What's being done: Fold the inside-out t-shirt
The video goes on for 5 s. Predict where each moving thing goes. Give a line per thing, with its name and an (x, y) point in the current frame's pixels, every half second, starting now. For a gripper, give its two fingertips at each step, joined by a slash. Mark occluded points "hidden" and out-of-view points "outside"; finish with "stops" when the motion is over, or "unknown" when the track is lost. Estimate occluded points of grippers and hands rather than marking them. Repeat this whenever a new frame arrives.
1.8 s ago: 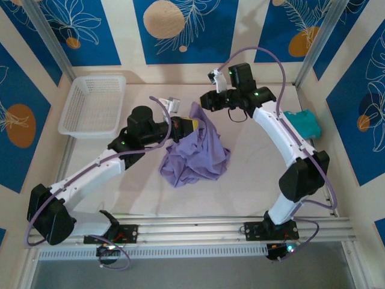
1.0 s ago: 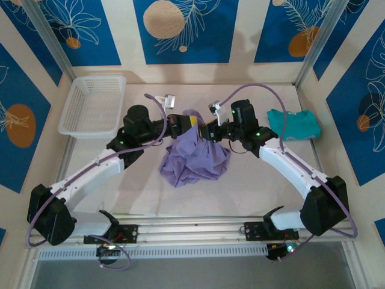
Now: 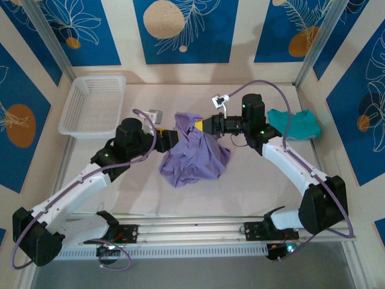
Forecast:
robot's left gripper: (170, 131)/(178, 133) (180, 131)/(187, 133) (186, 126)/(186, 126) (183, 130)/(183, 130) (184, 134)/(184, 134) (179, 127)/(179, 128) (158, 128)/(169, 131) (177, 128)/(183, 131) (190, 142)/(190, 142) stops
robot's right gripper: (196, 124)/(196, 124) (195, 125)/(195, 125) (202, 124)/(202, 124) (204, 130)/(208, 128) (197, 139)/(205, 129) (193, 133)/(193, 133) (191, 127)/(191, 127) (190, 129)/(191, 129) (201, 126)/(202, 125) (205, 139)/(209, 135) (197, 143)/(200, 139)

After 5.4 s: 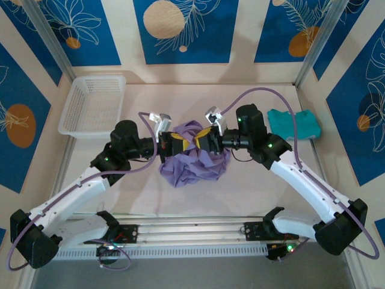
robot's left gripper: (189, 140)/(189, 140) (180, 133)/(184, 136) (166, 134)/(178, 142) (188, 142)/(188, 142) (192, 142)/(192, 142) (190, 137)/(190, 137) (188, 134)/(188, 134) (176, 126)/(176, 127) (180, 130)/(180, 130) (179, 132)/(179, 132) (159, 132)/(172, 135)
robot's right gripper: (194, 139)/(196, 137) (197, 133)/(197, 133) (192, 130)/(192, 130) (199, 132)/(199, 132) (203, 128)/(206, 126) (196, 157)/(201, 152) (190, 155)/(191, 155) (209, 150)/(209, 150) (198, 148)/(204, 140) (195, 142)/(196, 141) (191, 141)/(191, 140)

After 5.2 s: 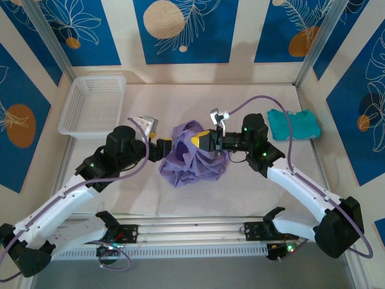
robot's left gripper: (157, 133)/(170, 140) (174, 142)/(183, 149) (190, 148)/(190, 148) (191, 142)/(191, 142) (191, 142)/(191, 142) (191, 142)/(191, 142) (184, 140)/(189, 144) (181, 142)/(189, 150) (192, 148)/(192, 148) (184, 140)/(184, 140) (181, 138)/(181, 138)
robot's right gripper: (192, 139)/(192, 139) (193, 141)/(193, 141) (202, 134)/(203, 133) (210, 143)/(214, 139) (198, 148)/(200, 144) (195, 145)/(196, 143) (197, 142)/(197, 141) (190, 135)/(190, 135) (195, 129)/(196, 129) (201, 146)/(206, 141) (194, 145)/(194, 145)

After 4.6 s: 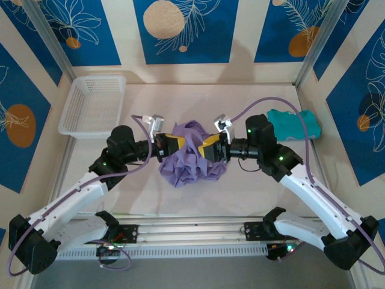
robot's left gripper: (184, 139)/(184, 139) (180, 138)/(180, 138) (166, 138)/(174, 141) (168, 138)/(174, 144) (183, 144)/(189, 150) (188, 148)/(189, 150) (187, 142)/(187, 142) (196, 155)/(199, 164) (167, 130)/(180, 135) (178, 132)/(186, 135) (186, 128)/(187, 128)
robot's right gripper: (199, 148)/(204, 143) (195, 143)/(195, 142) (193, 137)/(193, 137) (192, 137)/(192, 136) (192, 136)/(192, 136) (193, 136)/(193, 136) (196, 129)/(196, 129) (200, 132)/(200, 132) (202, 137)/(202, 137) stops

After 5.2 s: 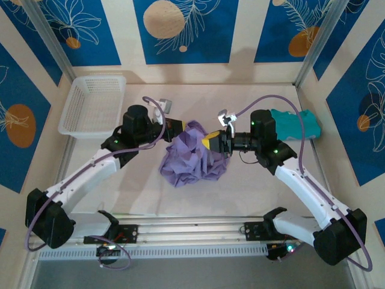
purple t-shirt: (193, 155) (192, 155) (192, 155) (192, 155) (192, 155) (192, 156) (192, 156) (194, 159) (196, 161) (196, 153) (193, 117)
robot's left gripper: (184, 123)/(184, 123) (190, 123)/(190, 123) (193, 126)/(193, 126) (192, 124)/(192, 124) (191, 124)/(191, 124) (185, 120)/(185, 120) (171, 113)/(171, 113) (167, 120)/(170, 120) (167, 133)/(179, 132) (181, 131)/(181, 131) (162, 78)/(162, 78)
robot's right gripper: (203, 140)/(203, 140) (209, 146)/(212, 143) (209, 160)/(214, 155) (201, 169)/(206, 163) (204, 173)/(208, 168) (208, 172)/(208, 172) (212, 168)/(212, 168) (216, 178)/(219, 176) (217, 141)/(228, 141) (213, 136)/(214, 136) (235, 79)/(235, 79)

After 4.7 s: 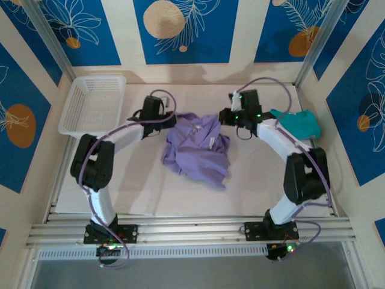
purple t-shirt: (197, 148) (191, 96) (198, 110) (203, 123) (202, 138) (201, 154) (201, 160) (201, 153) (200, 146) (202, 116) (196, 154)
robot's left gripper: (175, 119)/(175, 119) (147, 73)/(147, 73) (158, 118)/(159, 118) (202, 70)/(202, 70) (161, 94)/(177, 94) (141, 150)/(160, 149) (156, 165)/(163, 164) (161, 164)/(161, 164) (160, 140)/(160, 140) (158, 113)/(158, 113) (165, 126)/(165, 126)
robot's right gripper: (220, 116)/(220, 116) (240, 84)/(240, 84) (217, 139)/(217, 139) (229, 112)/(229, 111) (170, 149)/(175, 143) (187, 145)/(197, 141) (181, 138)/(188, 135) (186, 139)/(190, 137) (195, 105)/(196, 105) (215, 99)/(215, 99) (205, 128)/(209, 127)

